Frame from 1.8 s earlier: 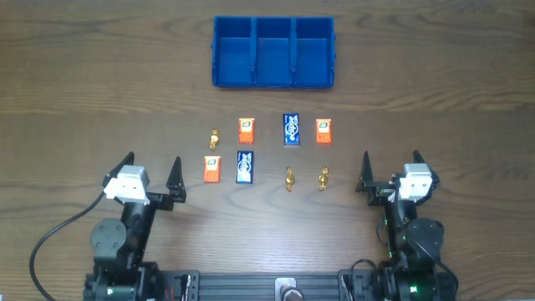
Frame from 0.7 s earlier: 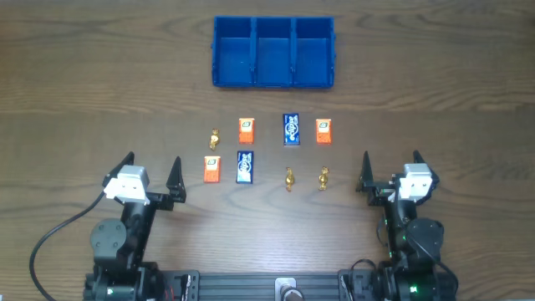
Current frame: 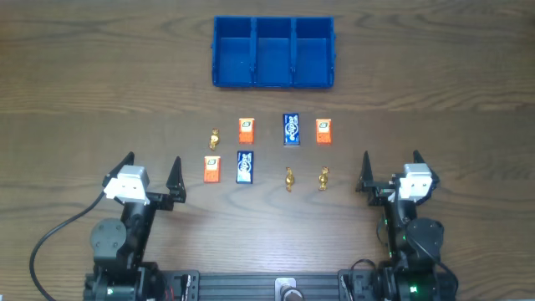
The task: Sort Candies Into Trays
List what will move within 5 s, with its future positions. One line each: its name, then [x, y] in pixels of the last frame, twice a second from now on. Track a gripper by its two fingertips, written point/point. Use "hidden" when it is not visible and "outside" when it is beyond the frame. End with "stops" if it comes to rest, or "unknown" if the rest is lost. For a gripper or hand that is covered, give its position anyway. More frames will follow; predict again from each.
orange Tic Tac box: [212, 169] hidden hidden hidden hidden [212, 169] [212, 169] [218, 91] [224, 45] [227, 54] [228, 65]
robot's left gripper: [139, 148]/[183, 157] [140, 148]/[184, 157] [148, 149]/[191, 155] [189, 165]/[227, 168] [195, 168]/[231, 170] [206, 164]/[228, 164] [213, 163]/[225, 163] [213, 59]/[228, 59] [228, 34]/[242, 33] [217, 33]/[248, 32] [249, 59]/[288, 62]

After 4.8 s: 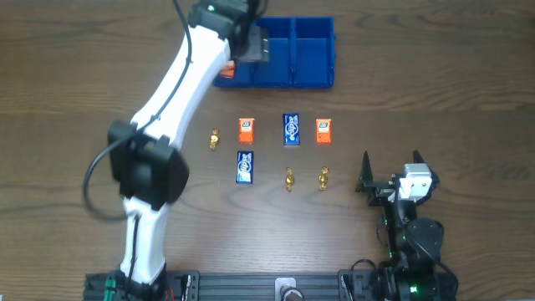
orange Tic Tac box: [246, 130] [246, 130] [246, 130] hidden hidden [232, 55] [237, 63] [241, 68] stops
robot's left gripper: [229, 43]/[265, 44] [238, 114]/[272, 114] [239, 130]/[268, 130] [249, 131]/[261, 131] [232, 28]/[247, 27] [227, 46]/[243, 46] [250, 48]/[280, 49] [319, 112]/[345, 114] [321, 125]/[346, 126] [320, 129]/[345, 130] [321, 131]/[338, 132]

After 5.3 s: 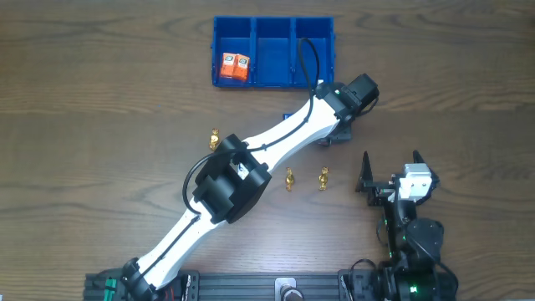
robot's left gripper: [325, 131]/[337, 131] [280, 50]/[295, 49] [229, 38]/[243, 37] [226, 38]/[249, 38] [189, 32]/[221, 27] [94, 77]/[152, 78] [111, 140]/[161, 142] [125, 149]/[171, 151] stops
robot's right gripper: [369, 150]/[415, 150] [369, 150]/[415, 150] [369, 150]/[415, 150] [369, 150]/[415, 150] [369, 150]/[415, 150] [369, 150]/[415, 150] [369, 150]/[415, 150] [369, 150]/[415, 150] [369, 150]/[415, 150] [369, 150]/[415, 150] [373, 134]/[417, 140]

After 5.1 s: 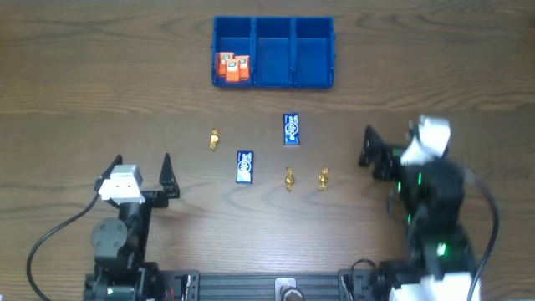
blue Eclipse mint pack: [245, 167] [245, 167] [245, 167] [245, 167] [247, 167] hidden hidden hidden hidden [273, 64] [273, 64]
robot's right gripper: [369, 121]/[414, 127] [263, 114]/[305, 113] [223, 163]/[261, 163] [230, 165]/[258, 168] [242, 165]/[253, 165] [270, 66]/[283, 67] [266, 31]/[278, 32] [261, 28]/[289, 31] [265, 73]/[296, 72] [274, 128]/[303, 128] [283, 125]/[295, 126]

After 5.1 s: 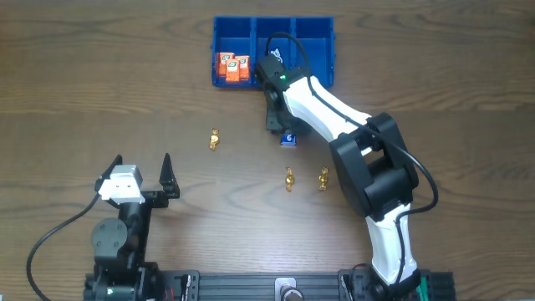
blue Eclipse mint pack: [288, 130] hidden [278, 44] [280, 55] [281, 65] hidden [282, 67] stops
robot's right gripper: [283, 125]/[295, 125] [276, 53]/[291, 55] [273, 33]/[289, 34] [273, 31]/[288, 32] [256, 41]/[292, 41] [198, 89]/[241, 83] [196, 138]/[232, 136] [213, 131]/[228, 131] [215, 131]/[225, 131] [213, 135]/[227, 135] [214, 137]/[222, 137]

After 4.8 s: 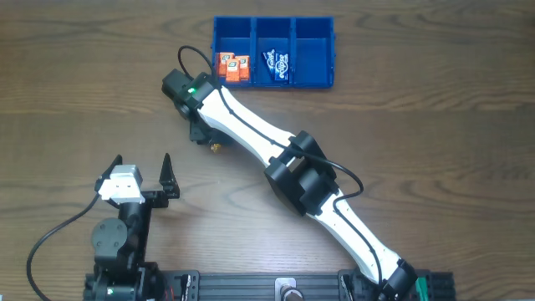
gold-wrapped candy: [217, 142] [217, 142] [222, 117] hidden [310, 64] hidden hidden [311, 63] stops
robot's right gripper: [213, 136]/[224, 137] [215, 137]/[221, 137] [221, 104]/[227, 104] [321, 18]/[328, 19] [307, 30]/[326, 31] [284, 55]/[319, 53] [279, 113]/[320, 112] [273, 169]/[311, 169] [272, 172]/[305, 174] [280, 173]/[294, 174] [284, 173]/[290, 173]

